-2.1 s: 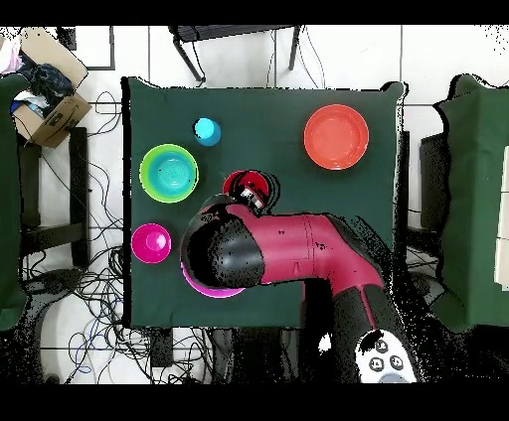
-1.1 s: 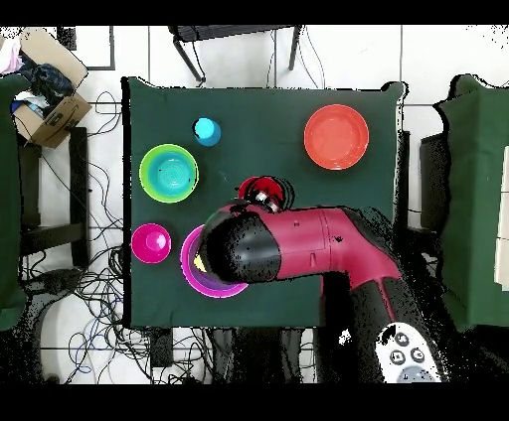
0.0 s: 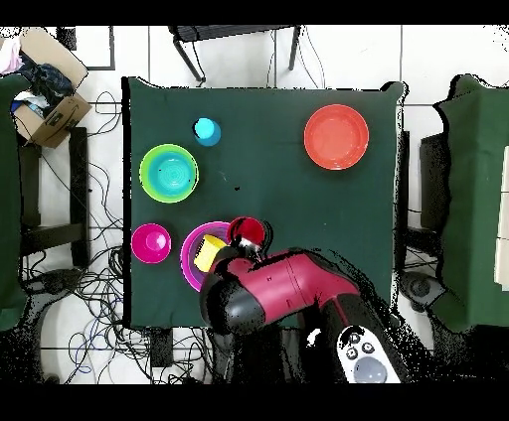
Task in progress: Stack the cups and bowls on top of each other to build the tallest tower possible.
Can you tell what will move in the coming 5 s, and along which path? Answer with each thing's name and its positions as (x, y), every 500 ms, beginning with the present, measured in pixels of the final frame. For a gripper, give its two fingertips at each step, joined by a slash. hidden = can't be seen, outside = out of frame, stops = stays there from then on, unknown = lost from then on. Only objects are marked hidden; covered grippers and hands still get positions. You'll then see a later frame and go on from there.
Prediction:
red cup: (246, 234) (238, 253) (232, 270) (235, 278) (237, 281) (237, 282) (234, 280) (228, 278) (225, 276) (228, 271) (230, 268)
yellow cup: (211, 253) (211, 253) (211, 253) (212, 254) (215, 256) (221, 260) (220, 262) (213, 260) (209, 259) stops
gripper: (240, 241)/(240, 241) (235, 261)/(235, 261) (224, 281)/(224, 281) (238, 291)/(238, 291) (235, 288)/(235, 288) (232, 289)/(232, 289) (229, 287)/(229, 287) (223, 284)/(223, 284) (219, 281)/(219, 281) (221, 276)/(221, 276) (224, 274)/(224, 274)

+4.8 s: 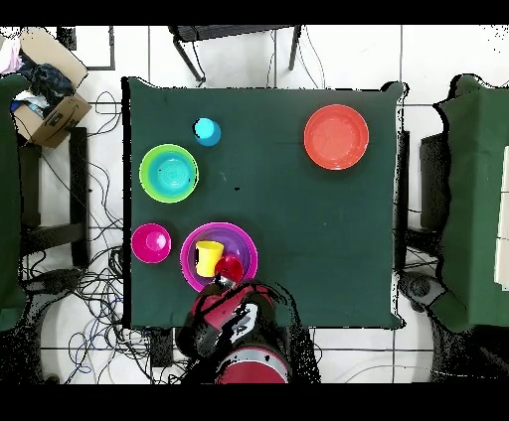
gripper: (224, 274)/(224, 274) (222, 277)/(226, 269) (220, 271)/(227, 259) (218, 250)/(228, 239) (213, 243)/(225, 233) (200, 233)/(213, 222) (205, 208)/(221, 204) (218, 198)/(233, 200) (220, 186)/(236, 190) (208, 192)/(223, 196) (203, 198)/(217, 201)

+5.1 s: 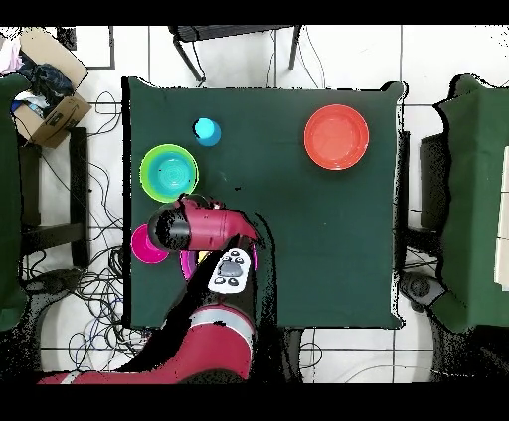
green bowl: (169, 173) (169, 173) (169, 173) (169, 173) (169, 173) (169, 173) (169, 173) (170, 174) (173, 181) (171, 188) (172, 186)
teal bowl: (170, 174) (170, 174) (170, 174) (170, 174) (170, 174) (170, 174) (170, 174) (171, 175) (174, 183) (172, 189) (174, 188)
gripper: (204, 195)/(218, 198) (204, 184)/(219, 188) (193, 184)/(208, 187) (200, 181)/(215, 186) (206, 179)/(220, 184) (201, 175)/(215, 181) (187, 182)/(202, 187) (182, 192)/(196, 197) (175, 200)/(189, 205) stops

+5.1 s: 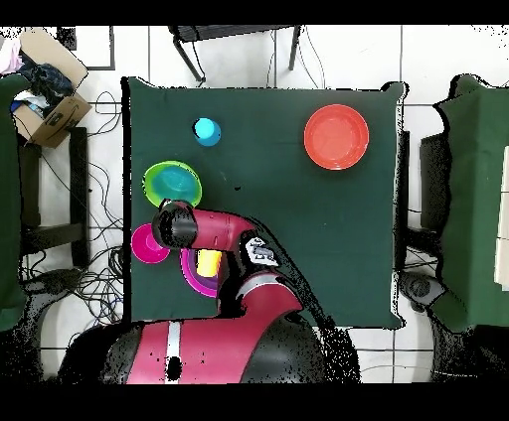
green bowl: (173, 186) (171, 174) (171, 174) (171, 174) (171, 174) (171, 174) (170, 172) (168, 170) (167, 167) stops
teal bowl: (174, 187) (173, 175) (173, 175) (173, 175) (173, 175) (173, 175) (171, 173) (169, 171) (169, 168) stops
gripper: (176, 203)/(190, 207) (181, 193)/(195, 197) (183, 191)/(197, 196) (184, 194)/(198, 199) (187, 193)/(201, 198) (187, 192)/(201, 197) (187, 191)/(201, 196) (184, 187)/(198, 192) (183, 184)/(197, 190) stops

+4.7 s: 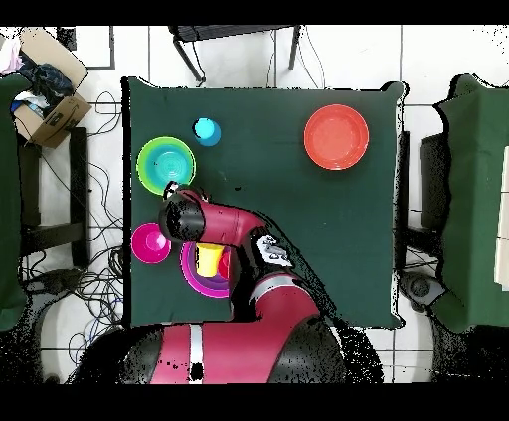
green bowl: (166, 165) (166, 165) (166, 165) (164, 164) (163, 164) (163, 164) (164, 165) (164, 167) (165, 172) (175, 181) (176, 187)
teal bowl: (168, 166) (168, 166) (167, 165) (166, 165) (165, 165) (165, 166) (166, 167) (167, 169) (168, 174) (178, 182) (180, 189)
gripper: (181, 183)/(195, 188) (181, 183)/(195, 188) (178, 177)/(192, 183) (172, 176)/(186, 182) (165, 183)/(179, 188) (171, 183)/(185, 188) (179, 181)/(190, 186) (187, 180)/(187, 180) (191, 179)/(191, 179) (205, 187)/(205, 187) (205, 198)/(205, 198)

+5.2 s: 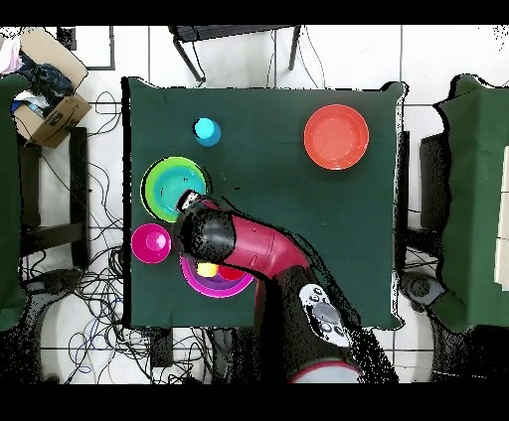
green bowl: (174, 190) (173, 187) (191, 197) (206, 219) (207, 236) (213, 248) (226, 257) (227, 263) (227, 268) (227, 272) (227, 276)
teal bowl: (178, 191) (177, 188) (196, 199) (210, 220) (212, 236) (218, 248) (230, 257) (232, 263) (231, 267) (231, 271) (231, 275)
gripper: (204, 199)/(204, 199) (207, 196)/(207, 196) (228, 207)/(228, 207) (247, 227)/(247, 227) (240, 238)/(240, 238) (247, 247)/(247, 247) (262, 255)/(262, 255) (259, 259)/(259, 259) (258, 263)/(258, 263) (257, 266)/(257, 266) (255, 269)/(255, 269)

